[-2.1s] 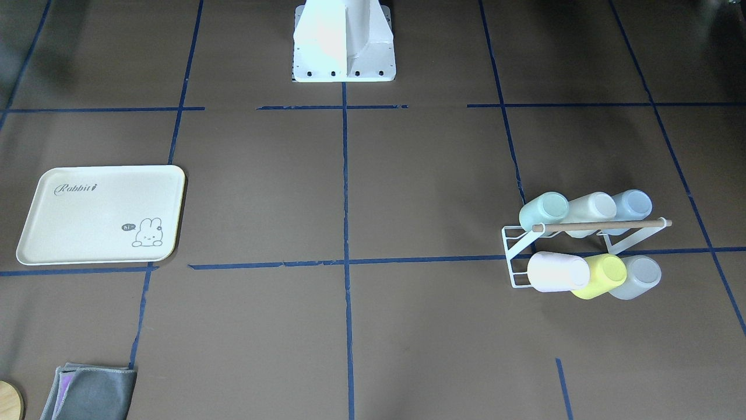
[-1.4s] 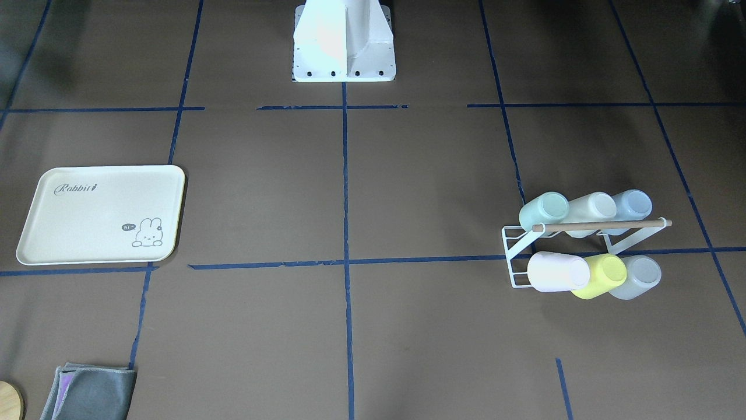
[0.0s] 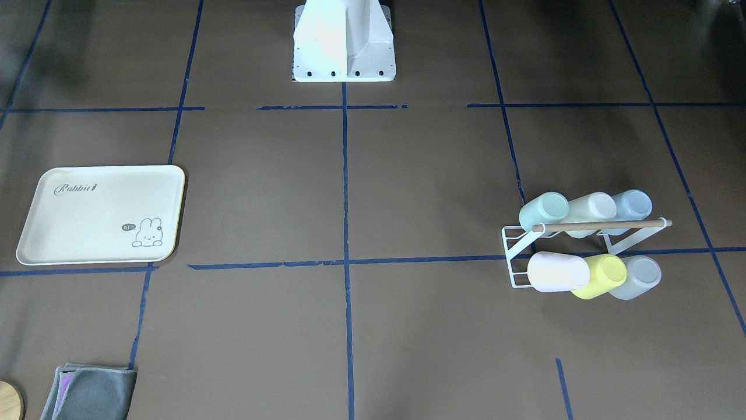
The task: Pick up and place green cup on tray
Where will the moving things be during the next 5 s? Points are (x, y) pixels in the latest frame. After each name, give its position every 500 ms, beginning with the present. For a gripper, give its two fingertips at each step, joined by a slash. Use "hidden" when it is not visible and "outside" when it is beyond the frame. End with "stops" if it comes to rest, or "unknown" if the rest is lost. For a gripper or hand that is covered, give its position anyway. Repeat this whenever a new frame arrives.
white rabbit tray: (103, 213) (103, 213) (103, 213) (102, 213) (102, 213) (101, 213) (102, 213) (105, 212) (116, 212) (144, 218) (206, 226)
robot's right gripper: outside outside (18, 210)/outside (41, 209)/(3, 211) (45, 211)/(14, 213) (43, 213)/(21, 214) (33, 214)/(31, 214) (35, 211)/(33, 211) (29, 204)/(27, 204) (45, 209)/(43, 209) (127, 218)/(125, 218)

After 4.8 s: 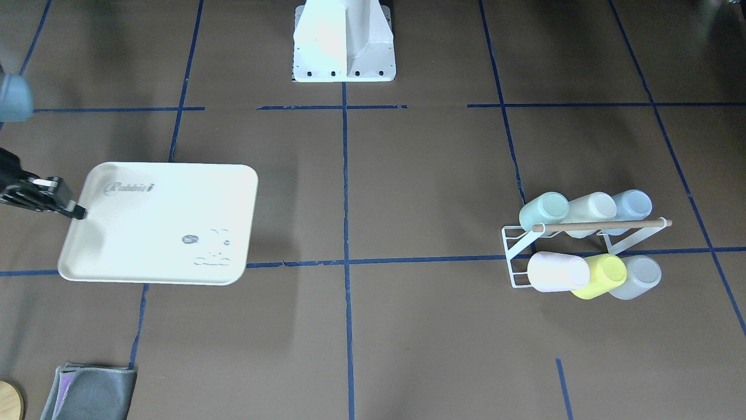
white rabbit tray: (160, 222) (238, 223) (279, 213) (320, 203) (338, 200) (341, 201) stops
robot's left gripper: outside outside outside outside outside outside outside outside outside outside/(721, 139) (731, 148)/(668, 128)
robot's right gripper: (87, 216)/(86, 216) (179, 215)/(177, 215) (235, 208)/(233, 208) (258, 198)/(256, 198) (271, 191)/(270, 191) (276, 191)/(274, 191) (283, 189)/(265, 192) (278, 190)/(241, 195) (243, 192)/(202, 193) (193, 194)/(151, 194) (117, 198)/(72, 201)

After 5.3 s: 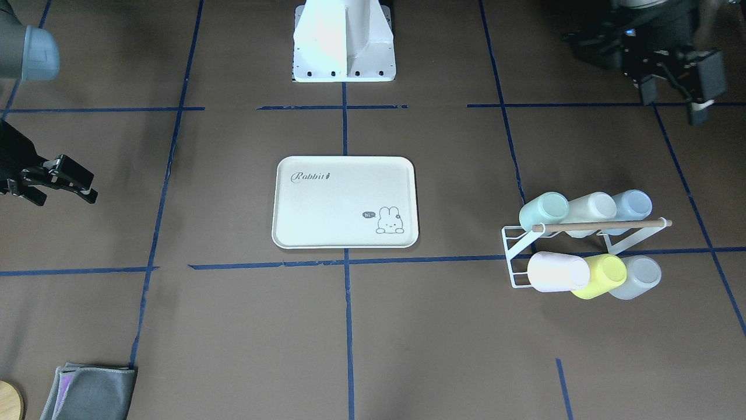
robot's left gripper: (700, 122)/(654, 104) (625, 128)/(610, 110) (594, 147)/(589, 128) (580, 153)/(588, 128) (558, 158)/(574, 132) (536, 169)/(557, 142) (532, 186)/(555, 157) (525, 204)/(549, 174) (533, 218)/(559, 188) (533, 229)/(559, 200) (533, 231)/(560, 202)
robot's right gripper: (94, 199)/(47, 202) (89, 198)/(41, 201) (86, 199)/(39, 200) (84, 202)/(37, 203) (82, 207)/(35, 208) (79, 210)/(31, 211) (66, 214)/(16, 215) stops

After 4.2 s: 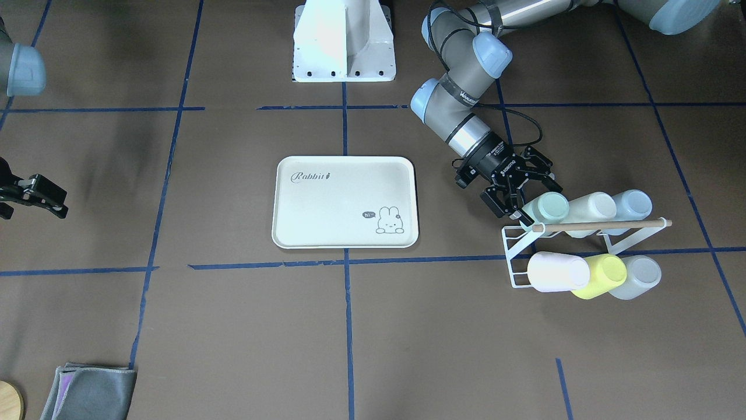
pale green cup: (543, 213) (544, 213) (544, 213) (545, 212) (545, 213) (546, 213) (548, 212) (554, 207) (563, 195) (572, 184) (579, 172)
robot's left gripper: (534, 223)/(560, 194) (533, 230)/(559, 201) (535, 232)/(562, 202) (540, 233)/(566, 203) (541, 233)/(567, 203) (547, 231)/(566, 209) (548, 230)/(567, 208) (553, 228)/(572, 206) (562, 220)/(582, 198) (565, 210)/(586, 188) (586, 187)/(608, 167)

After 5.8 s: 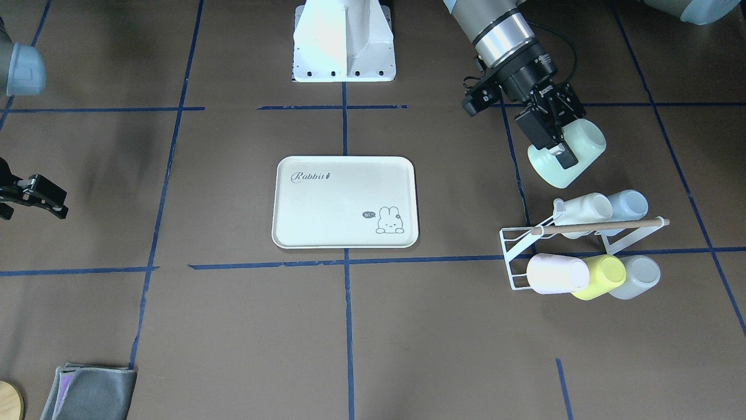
pale green cup: (567, 153) (514, 154) (451, 171) (405, 191) (387, 203) (371, 201) (362, 200) (357, 200) stops
robot's left gripper: (560, 165)/(568, 152) (516, 164)/(509, 157) (464, 179)/(446, 174) (423, 202)/(398, 196) (406, 214)/(378, 206) (387, 213)/(359, 205) (376, 211)/(347, 203) (370, 216)/(341, 208) stops

